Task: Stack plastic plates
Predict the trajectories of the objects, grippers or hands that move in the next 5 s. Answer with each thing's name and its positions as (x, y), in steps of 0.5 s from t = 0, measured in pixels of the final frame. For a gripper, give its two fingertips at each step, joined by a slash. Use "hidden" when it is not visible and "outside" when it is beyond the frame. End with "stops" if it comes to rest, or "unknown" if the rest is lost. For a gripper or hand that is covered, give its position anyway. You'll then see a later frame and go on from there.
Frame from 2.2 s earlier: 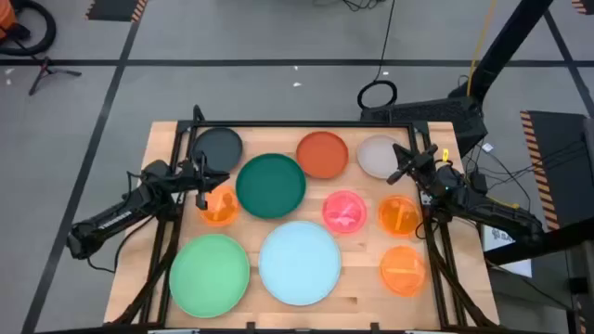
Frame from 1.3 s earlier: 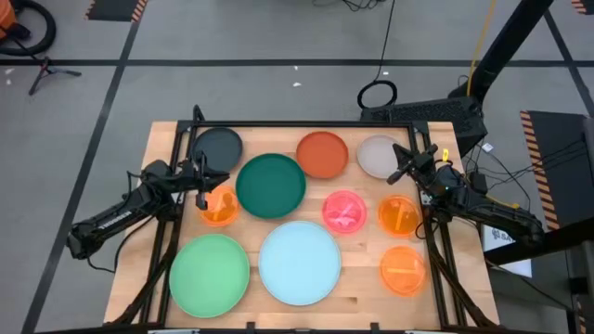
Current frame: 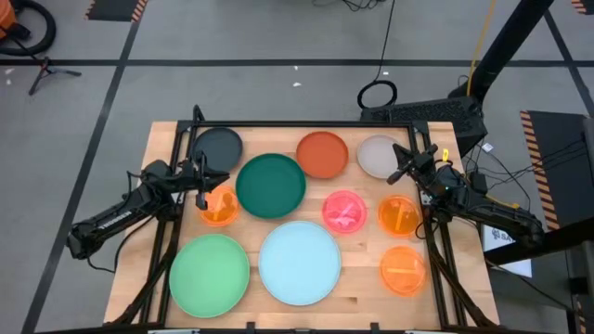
robot's left gripper: (229, 175)/(229, 178) (229, 175)/(229, 178) (229, 175)/(229, 178) (217, 166)/(216, 169) (212, 165)/(211, 168) (209, 161)/(207, 163) (210, 162)/(210, 164) stops
robot's right gripper: (392, 147)/(392, 147) (392, 147)/(392, 147) (381, 158)/(381, 157) (377, 166)/(377, 166) (354, 158)/(354, 158) (319, 155)/(319, 155) (295, 174)/(295, 174) (299, 183)/(300, 182) (287, 181)/(291, 178) (278, 187)/(285, 183) (304, 176)/(312, 173)

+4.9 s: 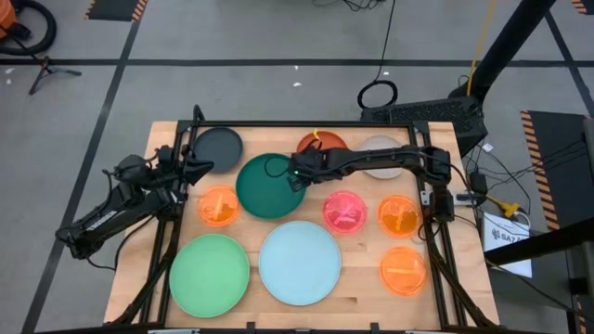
dark green plate: (271, 186) (271, 186) (269, 188) (269, 190) (271, 193) (280, 217) (291, 248) (298, 265) stops
robot's right gripper: (304, 176)/(313, 172) (300, 184)/(308, 180) (296, 185)/(302, 182) (297, 183)/(299, 183) (297, 177)/(298, 176) (302, 180)/(302, 180) (307, 225)/(307, 224) (309, 229)/(309, 229) (309, 228)/(310, 226) (309, 224)/(311, 219) (305, 239)/(305, 237)

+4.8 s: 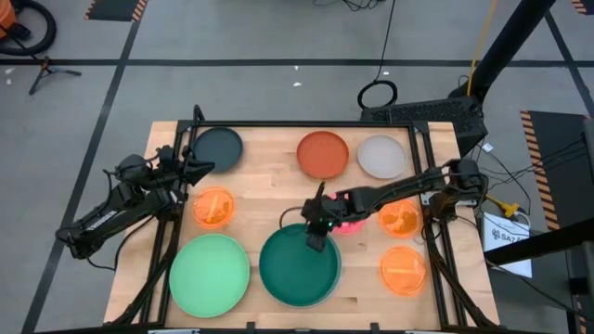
dark green plate: (300, 264) (300, 264) (299, 264) (298, 264) (299, 260) (294, 255) (286, 240) (282, 223) stops
light blue plate: (301, 264) (301, 264) (301, 264) (301, 264) (301, 264) (298, 262) (288, 247) (284, 231) stops
robot's left gripper: (214, 164)/(214, 166) (214, 164)/(213, 166) (214, 163)/(213, 166) (214, 163)/(213, 166) (214, 164)/(213, 166) (213, 164)/(213, 166) (213, 163)/(213, 165) (213, 164)/(213, 166) (215, 169)/(214, 171) (221, 169)/(220, 171) (245, 194)/(244, 196)
robot's right gripper: (306, 233)/(307, 230) (295, 241)/(295, 241) (300, 250)/(300, 250) (301, 254)/(301, 254) (304, 246)/(304, 246) (301, 239)/(301, 239) (292, 222)/(292, 222) (286, 204)/(286, 204) (288, 209)/(288, 208) (301, 205)/(301, 205) (323, 195)/(323, 194)

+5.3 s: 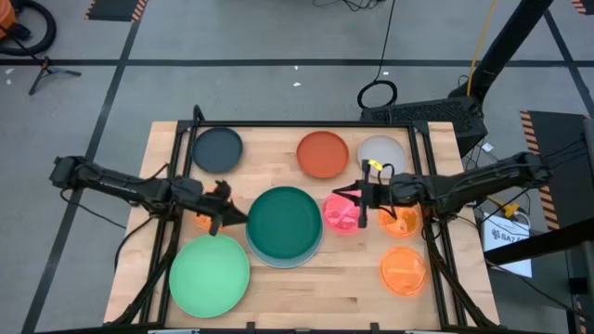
robot's left gripper: (249, 220)/(249, 221) (219, 242)/(219, 245) (215, 247)/(215, 250) (215, 241)/(215, 244) (219, 236)/(219, 238) (224, 228)/(223, 237) (228, 228)/(228, 238) (228, 227)/(228, 237) (228, 229)/(228, 238) (229, 235)/(229, 244) (229, 239)/(228, 248)

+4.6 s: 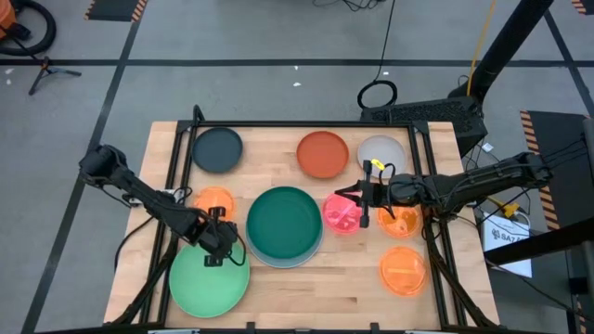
light green plate: (210, 276) (208, 279) (216, 287) (228, 285) (267, 228) (280, 217) (282, 220) stops
robot's left gripper: (229, 236)/(228, 245) (229, 240)/(228, 248) (228, 246)/(228, 246) (232, 243)/(232, 244) (248, 190)/(248, 190) (259, 184)/(259, 185) (259, 183)/(262, 189) (267, 187)/(267, 195) (269, 187)/(267, 194) (259, 171)/(259, 179) (246, 172)/(246, 180)
robot's right gripper: (336, 192)/(336, 192) (336, 192)/(336, 192) (336, 192)/(336, 192) (336, 192)/(336, 192) (336, 191)/(336, 191) (336, 191)/(336, 191) (336, 192)/(336, 191) (339, 181)/(339, 181) (337, 166)/(337, 166) (321, 157)/(321, 156) (305, 165)/(305, 165)

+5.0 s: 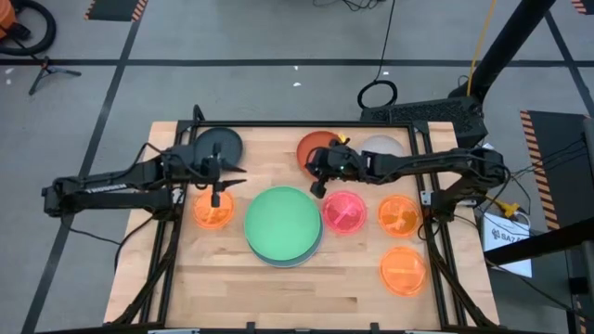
terracotta plate: (322, 155) (322, 155) (322, 155) (322, 155) (322, 155) (322, 155) (317, 156) (316, 151) (307, 166) (291, 202) (287, 217)
robot's right gripper: (305, 165)/(305, 165) (310, 174)/(310, 173) (333, 164)/(335, 163) (342, 164)/(350, 164) (345, 160)/(352, 160) (340, 162)/(347, 162) (340, 160)/(343, 160) (342, 151)/(342, 151) (330, 140)/(330, 140) (308, 188)/(308, 188) (301, 193)/(301, 193)

